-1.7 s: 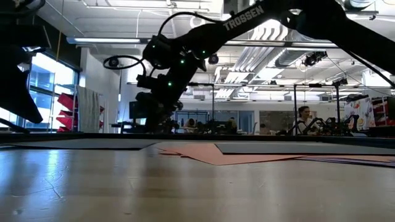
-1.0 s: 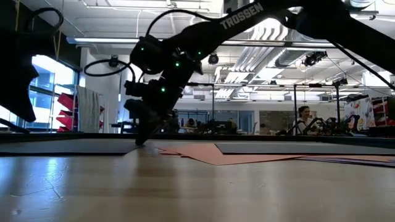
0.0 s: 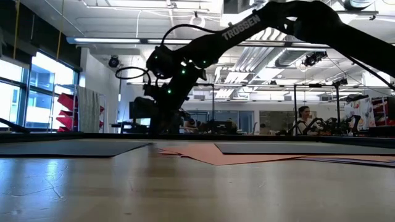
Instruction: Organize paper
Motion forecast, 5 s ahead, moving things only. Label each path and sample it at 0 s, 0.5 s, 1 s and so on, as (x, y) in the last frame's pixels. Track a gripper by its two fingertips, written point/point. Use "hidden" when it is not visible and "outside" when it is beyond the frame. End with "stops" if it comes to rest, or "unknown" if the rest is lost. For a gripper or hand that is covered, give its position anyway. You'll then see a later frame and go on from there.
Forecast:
dark gray paper sheet: (67, 148) (66, 148) (66, 148) (67, 148) (67, 148) (67, 148) (80, 148) (87, 148) stops
robot's left gripper: outside outside (8, 83)/(8, 83) outside (12, 125)/(12, 125) (36, 148)/(36, 148) (38, 120)/(38, 120) (24, 149)/(24, 149) (31, 135)/(31, 135) (14, 126)/(14, 126) outside
robot's right gripper: (149, 137)/(149, 137) (151, 144)/(151, 144) (162, 137)/(162, 137) (163, 142)/(163, 142) (162, 144)/(162, 144) (165, 145)/(165, 145) (170, 145)/(170, 145) (170, 144)/(170, 144) (166, 142)/(166, 142) (158, 123)/(158, 123) (161, 141)/(161, 141)

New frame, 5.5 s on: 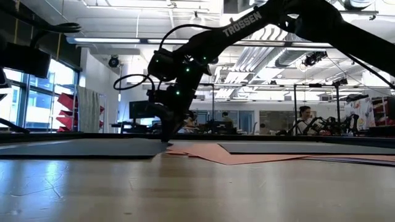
dark gray paper sheet: (85, 147) (81, 148) (76, 148) (68, 148) (69, 149) (69, 149) (69, 149) (75, 147) (74, 148) (70, 149) (73, 148)
robot's left gripper: outside outside outside outside outside outside (27, 142)/(27, 142) (38, 144)/(38, 144) (36, 145)/(36, 145) (34, 145)/(34, 145) (41, 143)/(41, 143)
robot's right gripper: (162, 144)/(162, 144) (163, 142)/(163, 142) (160, 142)/(160, 142) (157, 143)/(157, 143) (157, 132)/(157, 132) (172, 140)/(172, 140) (166, 147)/(166, 147) (163, 146)/(163, 146) (167, 144)/(167, 144) (170, 141)/(170, 141) (164, 149)/(164, 149)

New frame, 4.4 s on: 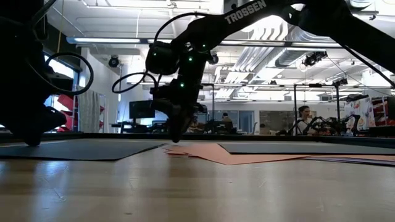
robot's left gripper: (34, 146)/(34, 146) (40, 144)/(40, 144) (33, 141)/(33, 141) (44, 117)/(44, 117) (64, 134)/(64, 134) (70, 145)/(70, 145) (80, 116)/(80, 116) (48, 112)/(48, 112) (88, 112)/(88, 112) (167, 102)/(167, 102) (177, 102)/(177, 102)
robot's right gripper: (174, 141)/(174, 141) (165, 149)/(165, 149) (169, 146)/(169, 146) (167, 145)/(167, 145) (155, 143)/(155, 143) (150, 144)/(150, 144) (145, 104)/(145, 104) (196, 90)/(196, 90) (257, 103)/(256, 103) (252, 143)/(237, 136) (236, 163)/(234, 160)

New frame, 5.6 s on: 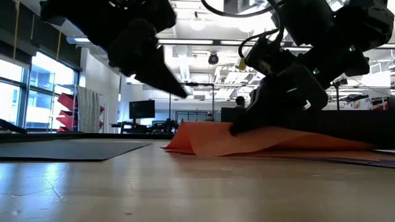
dark gray paper sheet: (315, 126) (315, 126) (315, 125) (317, 131) (313, 131) (301, 124) (288, 117) (276, 110) (261, 106) (219, 109) (190, 103)
orange paper sheet: (247, 138) (247, 138) (247, 138) (249, 144) (250, 148) (250, 150) stops
robot's left gripper: (189, 95)/(189, 95) (223, 115)/(227, 119) (234, 120)/(236, 122) (235, 121)/(235, 121) (235, 121)/(235, 121) (233, 120)/(235, 123) (226, 105)/(225, 118) (232, 103)/(233, 113) (212, 105)/(212, 105) (189, 76)/(189, 76) (165, 75)/(165, 75)
robot's right gripper: (230, 132)/(230, 132) (230, 131)/(230, 131) (231, 132)/(231, 132) (240, 138)/(238, 138) (240, 141)/(238, 141) (237, 140)/(236, 140) (239, 102)/(239, 102) (236, 56)/(236, 56) (236, 48)/(236, 48) (211, 81)/(211, 81) (179, 88)/(179, 88)

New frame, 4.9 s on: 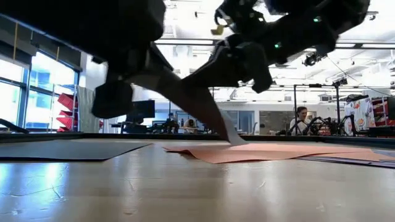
dark gray paper sheet: (194, 102) (173, 108) (154, 105) (126, 113) (93, 121) (100, 123) (85, 123) (76, 126) (60, 119) (83, 126) (62, 126)
robot's left gripper: (172, 71)/(172, 71) (128, 93)/(128, 93) (86, 81)/(86, 81) (42, 87)/(42, 87) (5, 71)/(5, 71) outside outside (17, 38)/(17, 38) (17, 43)/(17, 43) (17, 42)/(17, 42) (21, 41)/(21, 41)
robot's right gripper: (184, 85)/(184, 85) (161, 65)/(161, 65) (151, 46)/(151, 46) (104, 66)/(104, 66) outside (116, 169)/(116, 169) (48, 118)/(48, 118) (47, 136)/(47, 136) (20, 114)/(20, 114) (89, 123)/(89, 123) (65, 97)/(65, 97)

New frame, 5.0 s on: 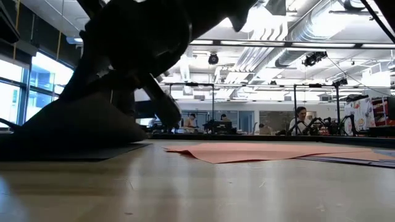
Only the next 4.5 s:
dark gray paper sheet: (62, 126) (67, 131) (65, 136) (63, 141) (62, 146) (59, 148) stops
robot's left gripper: (21, 41)/(21, 41) (22, 40)/(22, 40) (22, 40)/(22, 40) (22, 40)/(22, 40) (21, 41)/(21, 41) (21, 41)/(21, 41) (18, 42)/(18, 42) (15, 46)/(15, 46) (23, 72)/(23, 72) (32, 85)/(32, 85)
robot's right gripper: (65, 97)/(65, 97) (69, 105)/(69, 105) (78, 118)/(78, 118) (86, 127)/(74, 111) (91, 135)/(68, 103) (91, 137)/(71, 106) (125, 120)/(122, 113) (130, 119)/(131, 115) (134, 111)/(139, 110) (146, 132)/(151, 130)

